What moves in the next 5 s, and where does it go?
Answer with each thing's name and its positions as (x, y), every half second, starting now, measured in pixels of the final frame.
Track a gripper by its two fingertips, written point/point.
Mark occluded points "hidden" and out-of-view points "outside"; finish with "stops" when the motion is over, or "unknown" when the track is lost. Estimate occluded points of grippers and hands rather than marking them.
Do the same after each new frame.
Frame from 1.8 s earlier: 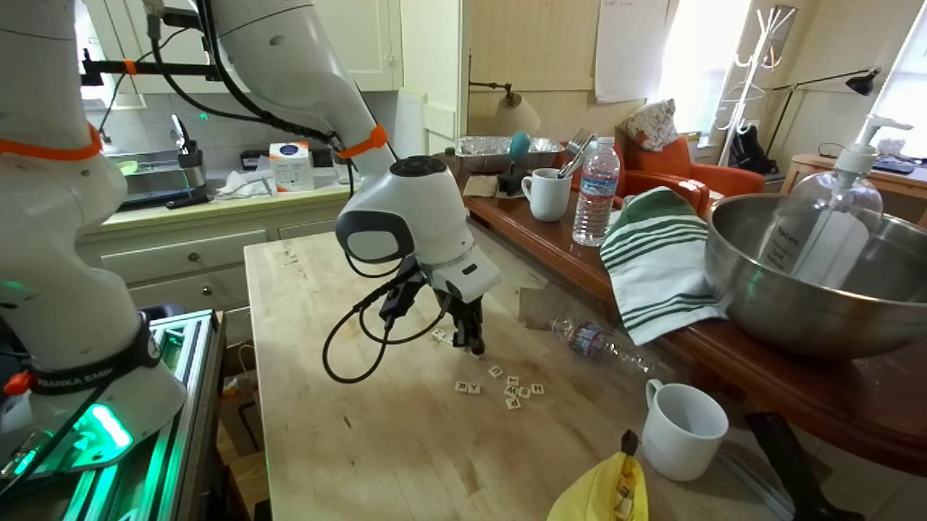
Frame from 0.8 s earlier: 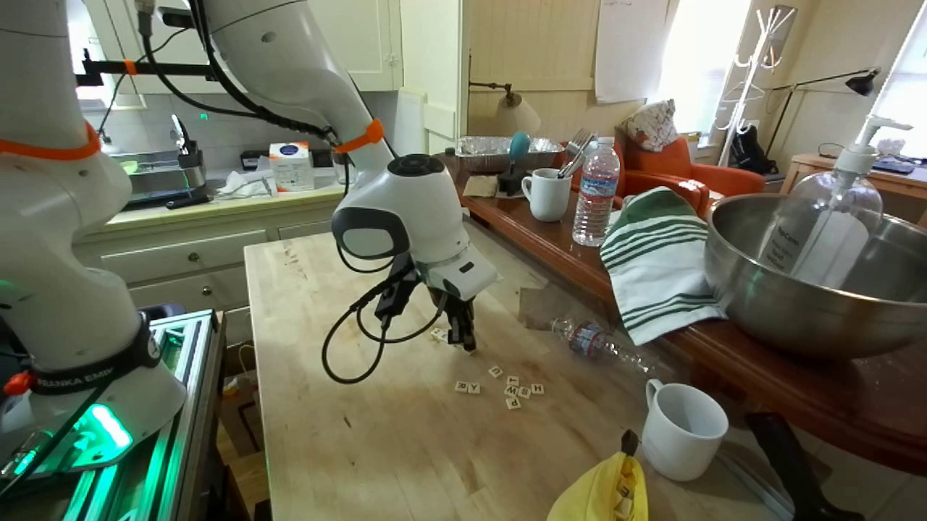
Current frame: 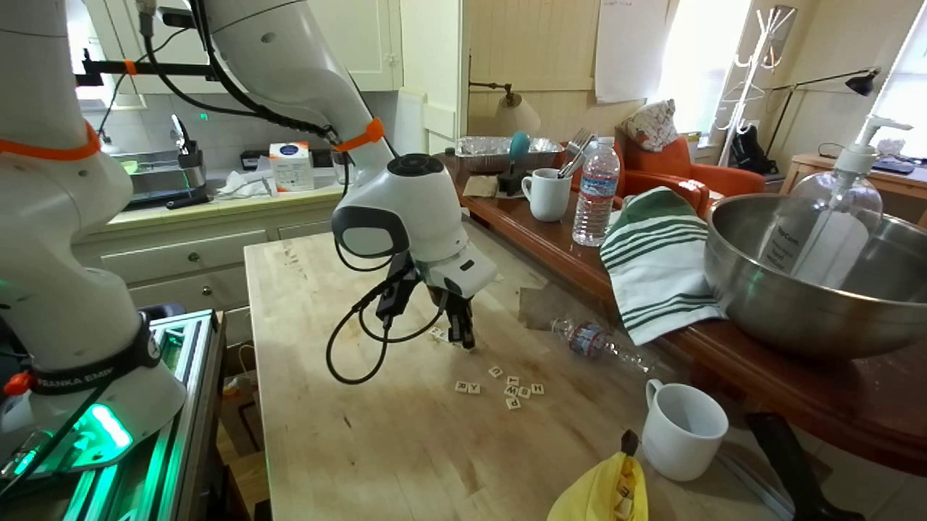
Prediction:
gripper: (469, 345)/(469, 345) (473, 338)/(473, 338) (482, 338)/(482, 338) (505, 353)/(505, 352) (499, 349)/(499, 349) (494, 350)/(494, 349) (506, 358)/(506, 358) (513, 367)/(513, 367) (519, 375)/(518, 375) (518, 379)/(518, 379) (525, 372)/(525, 372)

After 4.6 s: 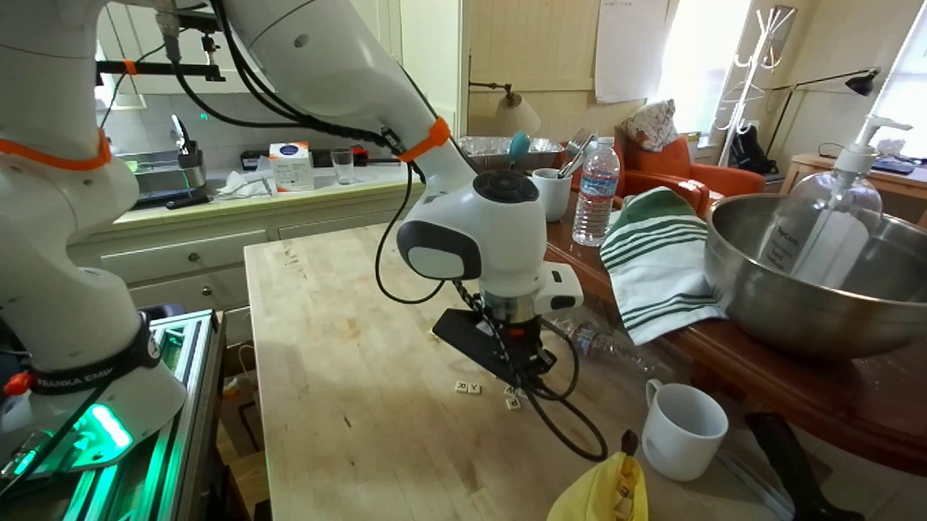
cream letter tile: hidden (521, 373) (516, 371) (503, 365) (496, 360) (491, 358) (490, 357) (490, 357) (488, 359) (484, 356) hidden
gripper: (519, 379)/(519, 379) (526, 371)/(526, 371) (523, 371)/(523, 371) (512, 365)/(512, 365) (499, 361)/(499, 361) (496, 359)/(496, 359) (496, 359)/(496, 358) (497, 359)/(497, 359) (495, 362)/(496, 362) (490, 360)/(490, 360) (483, 355)/(483, 354)

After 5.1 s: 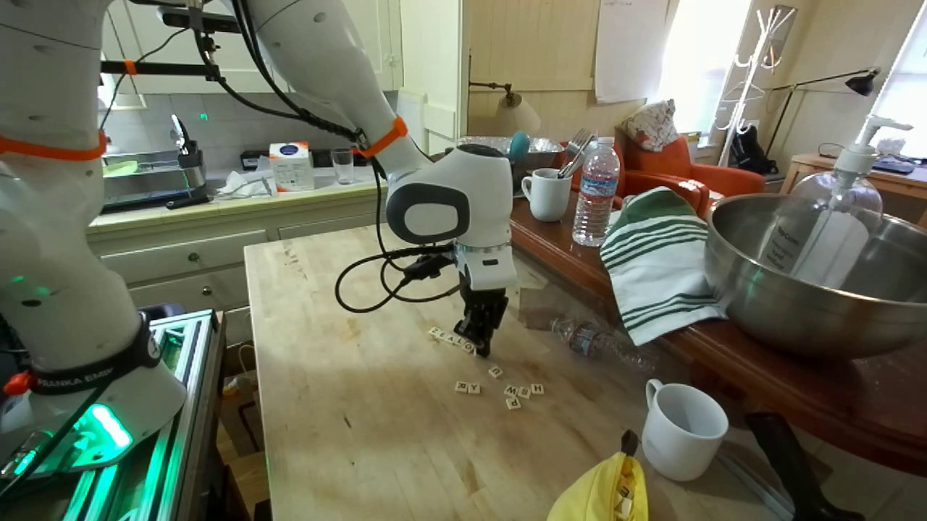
gripper: (483, 355)/(483, 354) (481, 354)/(481, 354) (477, 353)/(477, 353) (476, 351)/(477, 351) (475, 352)/(476, 351) (468, 349)/(468, 349) (470, 339)/(470, 339) (475, 331)/(475, 331) (474, 333)/(474, 332) (471, 337)/(471, 336) (461, 338)/(461, 338)

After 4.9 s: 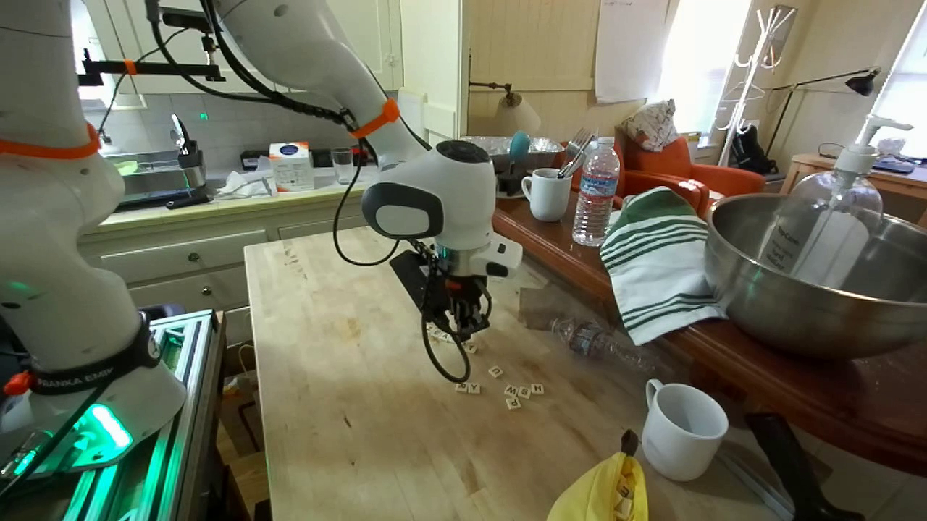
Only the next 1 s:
gripper: (464, 339)/(464, 339) (457, 332)/(449, 324) (462, 323)/(433, 305)

